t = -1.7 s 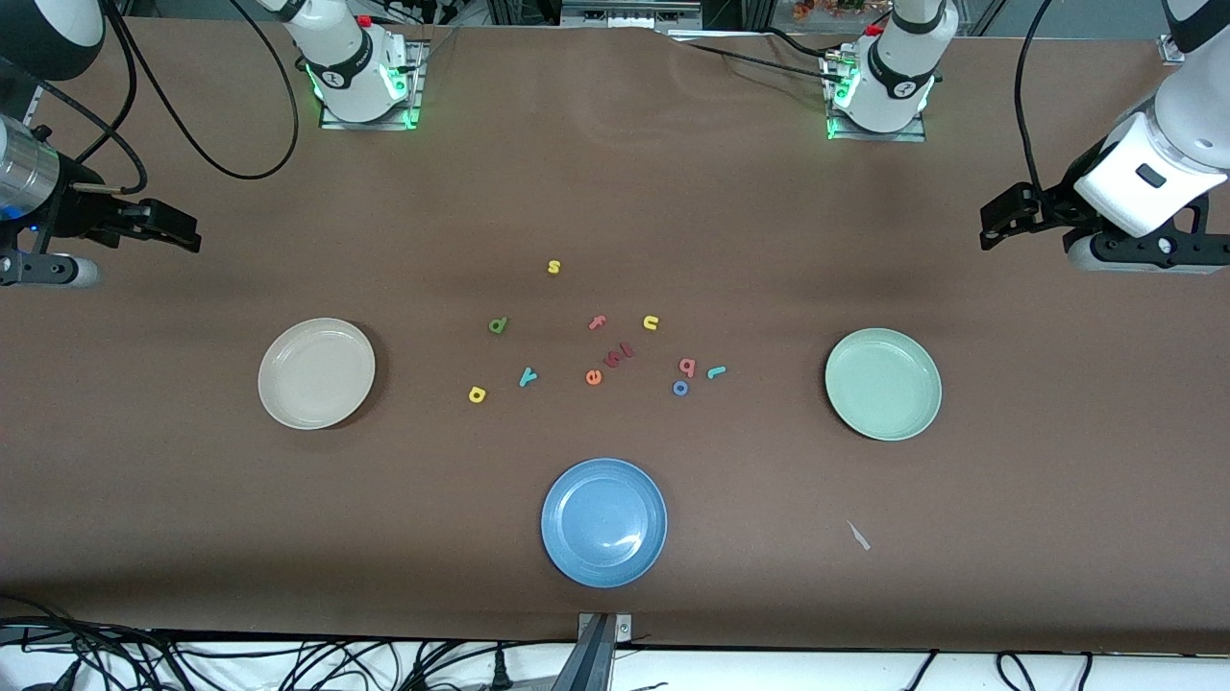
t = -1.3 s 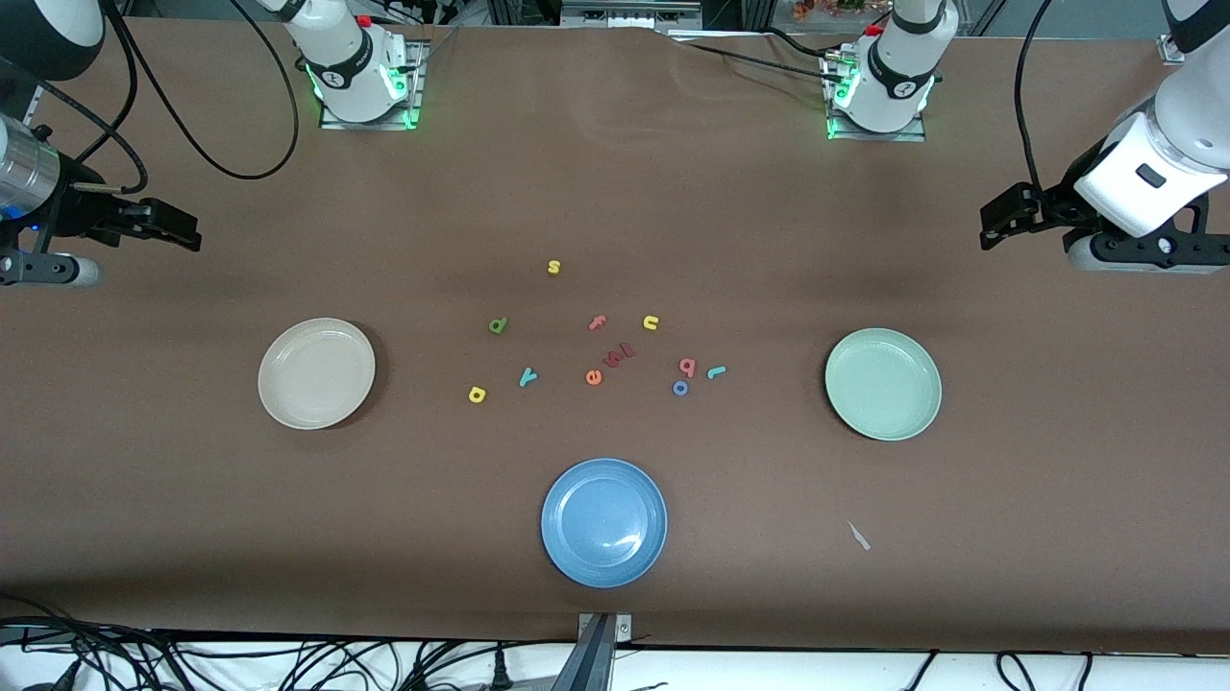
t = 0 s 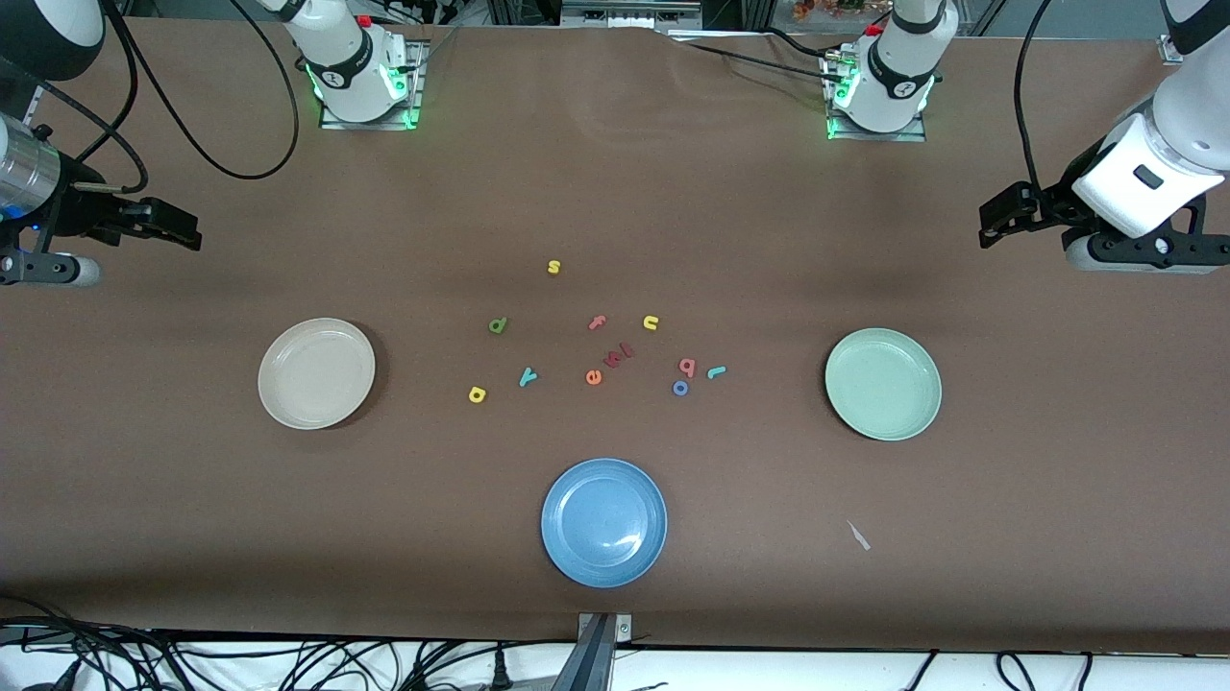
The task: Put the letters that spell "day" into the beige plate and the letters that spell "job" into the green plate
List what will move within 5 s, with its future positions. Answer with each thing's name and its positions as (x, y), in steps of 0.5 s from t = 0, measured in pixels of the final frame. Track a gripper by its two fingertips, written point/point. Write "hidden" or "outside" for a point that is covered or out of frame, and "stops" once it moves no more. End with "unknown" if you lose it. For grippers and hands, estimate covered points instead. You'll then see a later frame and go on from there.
robot's left gripper: (982, 239)/(1058, 242) (982, 238)/(1057, 240) (980, 237)/(1056, 240) (934, 229)/(1008, 238) (823, 230)/(889, 250) (733, 295)/(789, 317) (704, 352)/(751, 377) (708, 364)/(747, 397) (706, 348)/(739, 383) (710, 348)/(735, 378) (715, 363)/(722, 371)
robot's right gripper: (123, 239)/(196, 243) (130, 236)/(202, 240) (133, 238)/(205, 241) (147, 241)/(217, 243) (204, 252)/(271, 260) (283, 269)/(344, 286) (383, 290)/(433, 316) (446, 316)/(491, 339) (463, 318)/(505, 343) (473, 319)/(514, 342) (481, 318)/(515, 337)

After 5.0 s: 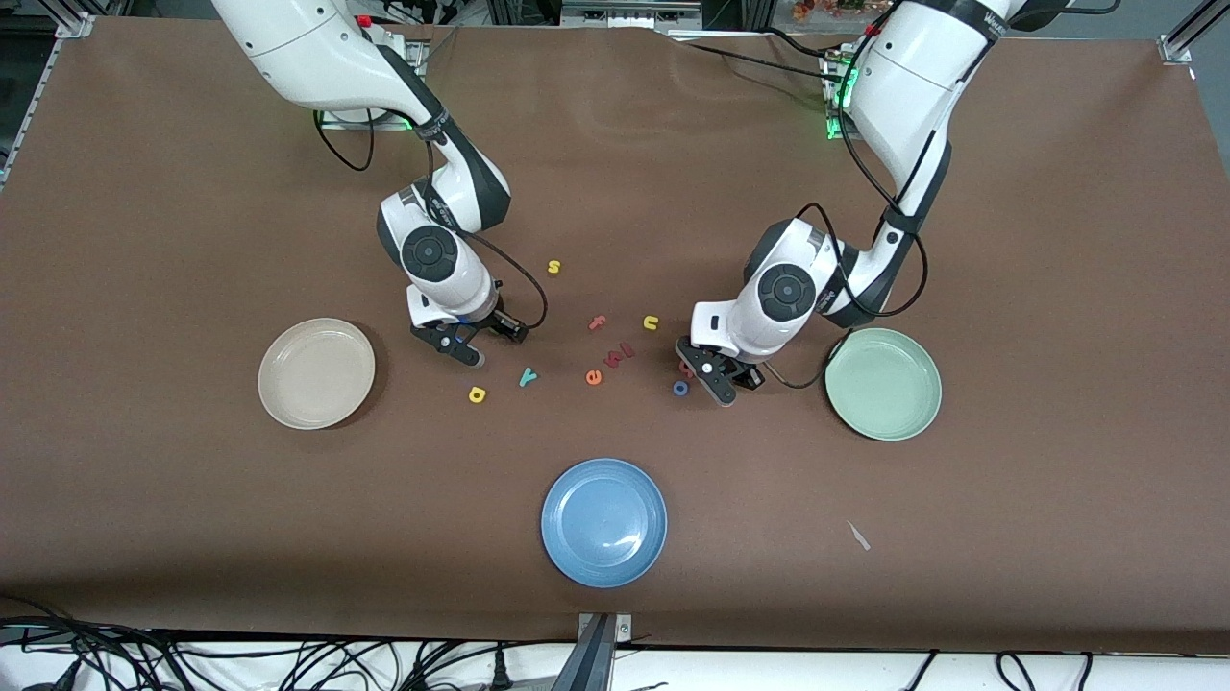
robot's left gripper: (715, 363)/(723, 371) (720, 367)/(722, 370) (784, 365)/(788, 369) (879, 380)/(882, 383) (899, 371)/(902, 374) (913, 371)/(917, 374) (914, 368)/(918, 371) (896, 360)/(919, 380) (853, 339)/(893, 374) (783, 329)/(831, 352) (692, 348)/(743, 357)
robot's right gripper: (482, 319)/(515, 337) (492, 326)/(507, 334) (494, 328)/(506, 335) (484, 337)/(498, 344) (425, 345)/(440, 349) (353, 354)/(369, 356) (301, 358)/(325, 361) (329, 358)/(380, 367) (390, 364)/(438, 382) (419, 377)/(466, 396) (440, 390)/(485, 409)

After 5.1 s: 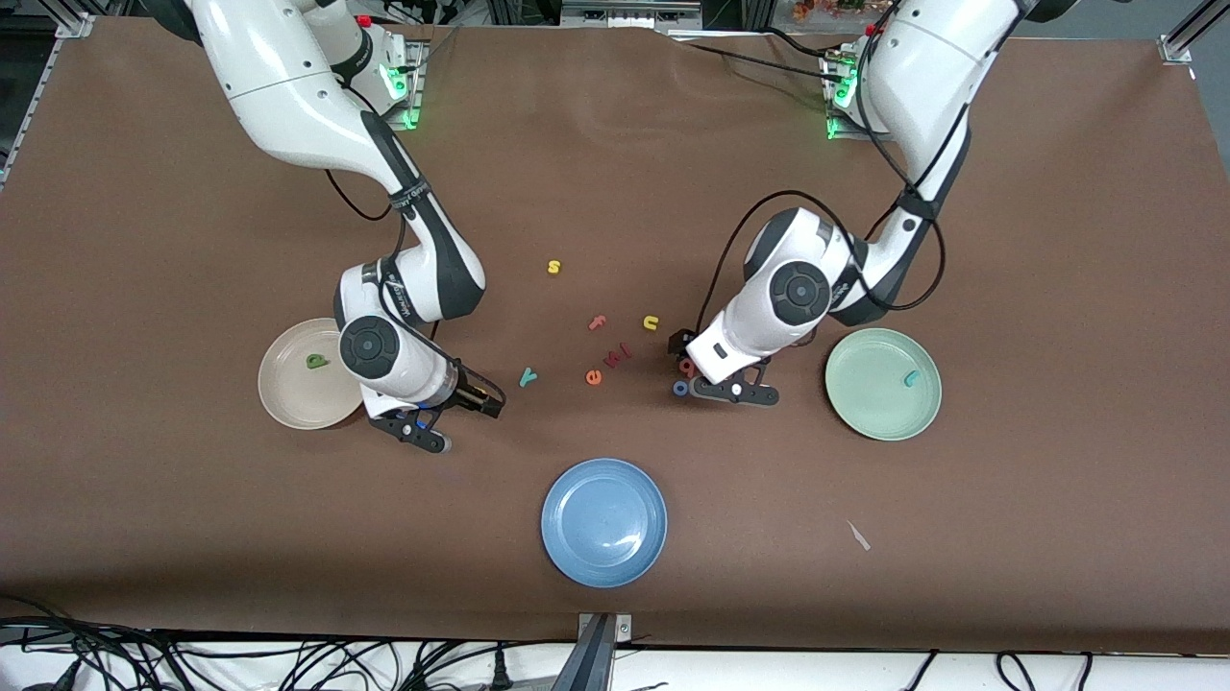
robot's left gripper: (680, 354)/(730, 362) (667, 357)/(701, 364) (670, 356)/(702, 363) (676, 357)/(702, 364) (680, 358)/(696, 362) (683, 361)/(696, 364) (701, 354)/(714, 357) (744, 358)/(758, 363) (835, 379)/(848, 387) (854, 361)/(866, 369) (861, 361)/(873, 369)
robot's right gripper: (445, 390)/(490, 409) (451, 390)/(493, 409) (464, 393)/(496, 407) (468, 396)/(491, 406) (472, 399)/(486, 405) (474, 399)/(487, 405) (471, 399)/(484, 404) (420, 393)/(435, 395) (347, 362)/(362, 361) (322, 351)/(344, 349) (338, 356)/(387, 359)

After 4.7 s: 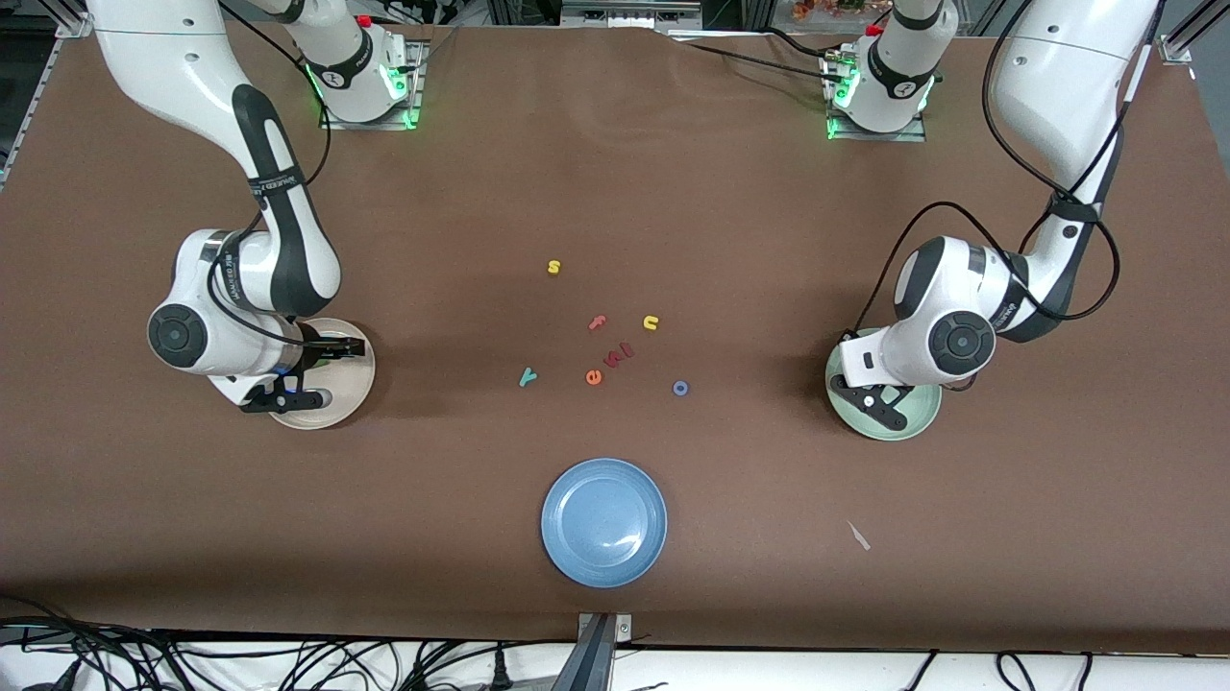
robot's left gripper: (853, 359)/(865, 366) (864, 362)/(876, 369) (852, 356)/(886, 377) (826, 354)/(871, 382) (755, 341)/(806, 356) (689, 354)/(738, 363) (670, 365)/(712, 370) (660, 368)/(697, 372) (666, 376)/(697, 379) (666, 381)/(690, 383) (670, 383)/(683, 384)
robot's right gripper: (320, 353)/(358, 351) (373, 358)/(420, 369) (455, 361)/(494, 387) (495, 364)/(529, 395) (506, 365)/(537, 394) (513, 370)/(534, 391) (517, 372)/(535, 389) (520, 374)/(535, 388) stops

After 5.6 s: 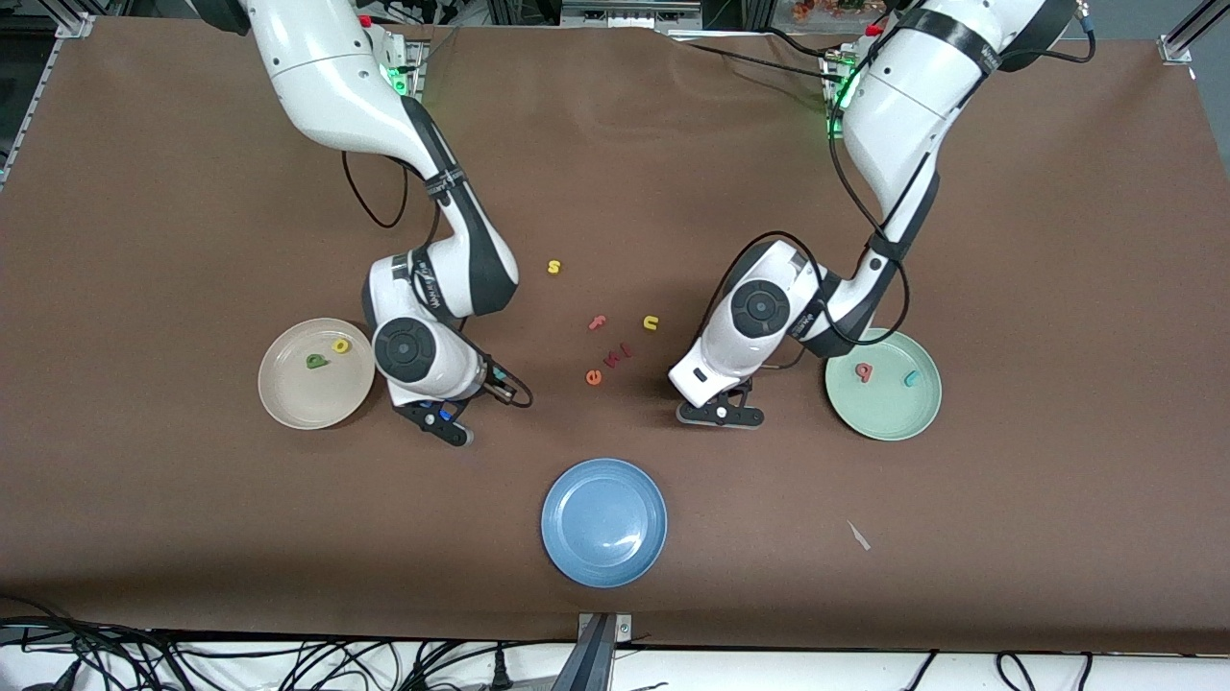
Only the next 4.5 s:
robot's left gripper: (690, 392)/(703, 393) (739, 398)/(752, 400) (819, 397)/(831, 404) (857, 386)/(870, 394) (849, 380)/(861, 387) (843, 379)/(869, 397) (834, 348)/(881, 379) (871, 302)/(926, 336) (909, 248)/(979, 278) (959, 239)/(1033, 260)
robot's right gripper: (489, 382)/(495, 385) (422, 382)/(429, 384) (351, 373)/(359, 373) (298, 374)/(314, 372) (296, 373)/(347, 370) (324, 356)/(377, 360) (324, 334)/(379, 343) (296, 317)/(358, 323) (206, 276)/(277, 279) (139, 247)/(217, 245)

